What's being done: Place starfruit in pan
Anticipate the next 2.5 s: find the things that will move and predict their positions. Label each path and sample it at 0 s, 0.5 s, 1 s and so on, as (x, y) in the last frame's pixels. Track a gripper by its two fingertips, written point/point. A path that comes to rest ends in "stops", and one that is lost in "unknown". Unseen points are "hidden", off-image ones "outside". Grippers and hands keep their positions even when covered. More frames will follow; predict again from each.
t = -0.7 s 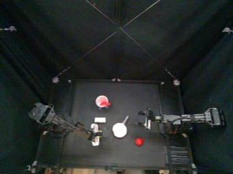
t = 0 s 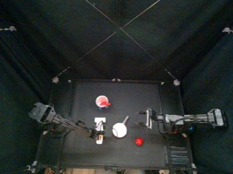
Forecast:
robot's left gripper: (109, 127)/(109, 135) (115, 125)/(115, 133) (119, 126)/(119, 133) stops

